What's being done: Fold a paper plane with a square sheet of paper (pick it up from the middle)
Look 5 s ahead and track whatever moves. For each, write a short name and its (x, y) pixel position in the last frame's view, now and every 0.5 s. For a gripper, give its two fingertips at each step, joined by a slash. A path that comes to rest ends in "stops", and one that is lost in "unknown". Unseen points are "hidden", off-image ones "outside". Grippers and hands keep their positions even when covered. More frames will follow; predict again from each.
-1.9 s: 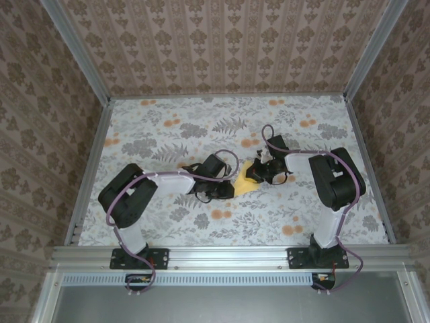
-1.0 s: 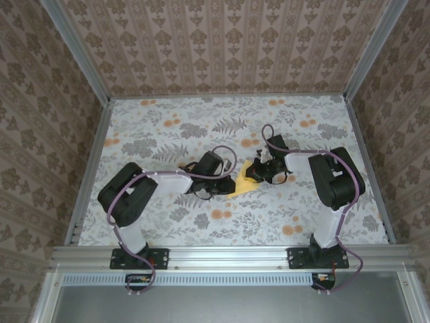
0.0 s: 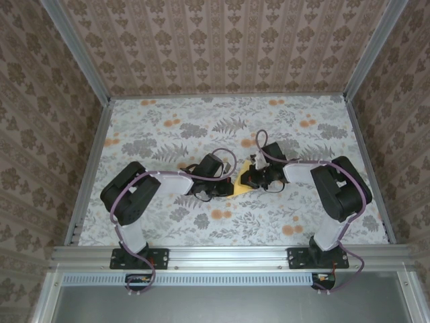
robot's left gripper: (232, 193)/(232, 193) (232, 193)/(232, 193) (231, 192)/(231, 192) (231, 192)/(231, 192) (231, 193)/(231, 193) (231, 193)/(231, 193) (230, 194)/(230, 194) (230, 199)/(230, 199) (225, 203)/(225, 203) (212, 185)/(220, 184) (199, 178)/(216, 175)
robot's right gripper: (239, 184)/(239, 184) (235, 189)/(235, 189) (246, 178)/(246, 178) (258, 165)/(258, 165) (260, 159)/(260, 159) (240, 180)/(240, 180) (240, 182)/(240, 182) (240, 182)/(240, 182) (240, 180)/(241, 181) (244, 164)/(249, 167) (248, 168)/(253, 172)

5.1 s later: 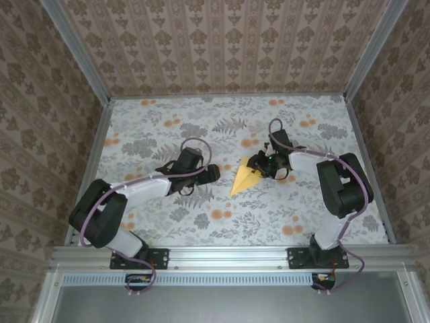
yellow folded paper sheet: (245, 176) (243, 171) (239, 166) (228, 157) (228, 158) (214, 160) (203, 164) (209, 168) (212, 172) (212, 173) (219, 176)
robot's left gripper: (198, 178)/(216, 174) (197, 177)/(215, 170) (206, 174)/(220, 165) (221, 161)/(227, 156) (224, 159)/(225, 158) (215, 164)/(215, 164) (196, 164)/(198, 164) (208, 168)/(218, 169) (181, 164)/(200, 159) (157, 175)/(177, 166) (159, 176)/(180, 167)
robot's right gripper: (248, 168)/(252, 172) (242, 169)/(244, 171) (235, 160)/(235, 160) (225, 156)/(225, 156) (227, 156)/(228, 157) (240, 151)/(249, 159) (253, 157)/(267, 164) (259, 167)/(274, 174) (223, 179)/(235, 182) (202, 188)/(213, 188) (219, 196)/(228, 193)

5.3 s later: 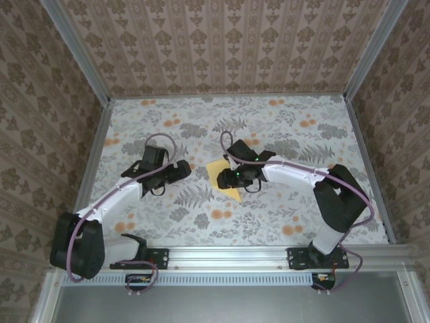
robot's left gripper: (166, 179)/(186, 170) (194, 184)/(208, 177) (206, 186)/(217, 179) (210, 185)/(220, 179) (215, 183)/(222, 178) (221, 179)/(221, 179) (221, 181)/(221, 180) (222, 179)/(222, 179) (221, 179)/(222, 178) (215, 173)/(217, 171) (197, 172)/(204, 166)
robot's right gripper: (220, 186)/(231, 185) (222, 182)/(231, 185) (225, 182)/(232, 186) (226, 181)/(232, 185) (227, 180)/(232, 185) (232, 177)/(242, 179) (233, 186)/(245, 180) (227, 196)/(234, 187) (225, 188)/(229, 182) (226, 185)/(227, 184) (224, 188)/(224, 188)

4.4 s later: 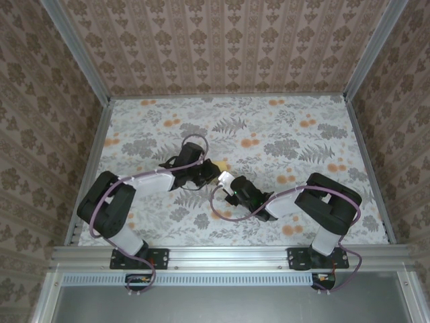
robot's left gripper: (218, 175)/(219, 174) (200, 170)/(207, 164) (198, 180)/(204, 175) (207, 182)/(210, 180) (209, 183)/(212, 181) (209, 184)/(211, 182) (208, 184)/(211, 183) (209, 183)/(211, 182) (209, 181)/(211, 179) stops
robot's right gripper: (226, 185)/(227, 184) (225, 187)/(225, 187) (219, 188)/(219, 188) (218, 192)/(218, 191) (216, 192)/(220, 191) (215, 192)/(220, 189) (213, 190)/(218, 187) (214, 191)/(218, 189) (217, 190)/(217, 190) (217, 189)/(217, 189) (216, 184)/(216, 184)

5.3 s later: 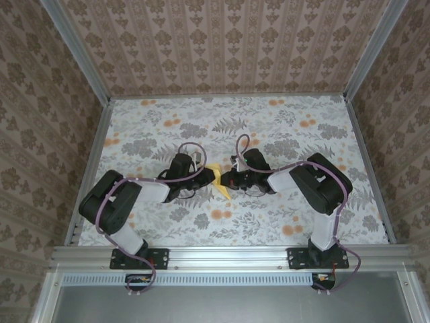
robot's left gripper: (213, 177)/(215, 176) (213, 180)/(215, 179) (215, 180)/(215, 179) (215, 179)/(216, 179) (214, 177)/(217, 176) (219, 179)/(222, 178) (221, 182)/(223, 182) stops
robot's right gripper: (218, 184)/(218, 184) (219, 186)/(219, 186) (220, 186)/(221, 187) (224, 193)/(227, 193) (226, 194)/(226, 194) (226, 194)/(226, 194) (226, 194)/(226, 194) (225, 193)/(227, 194) (228, 197)/(229, 197) (228, 199)/(230, 199) (227, 201)/(227, 201)

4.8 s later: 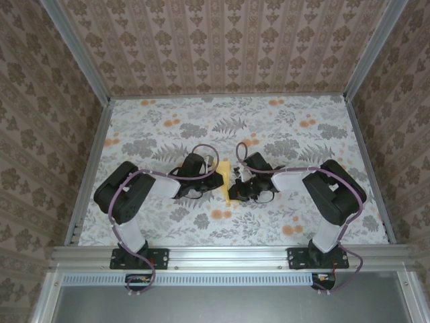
yellow folded paper sheet: (222, 177) (223, 178) (224, 178) (224, 178) (224, 178) (225, 179) (225, 180) (226, 180) (228, 181) (230, 182) (231, 182)
robot's right gripper: (228, 200)/(228, 200) (226, 201)/(228, 201) (222, 192)/(224, 192) (222, 198)/(223, 198) (222, 199)/(223, 199) (225, 202)/(226, 202) (227, 202)/(228, 202) (227, 204)/(228, 204) (230, 205)/(231, 205) (233, 206)/(235, 206) (234, 206)/(235, 206)

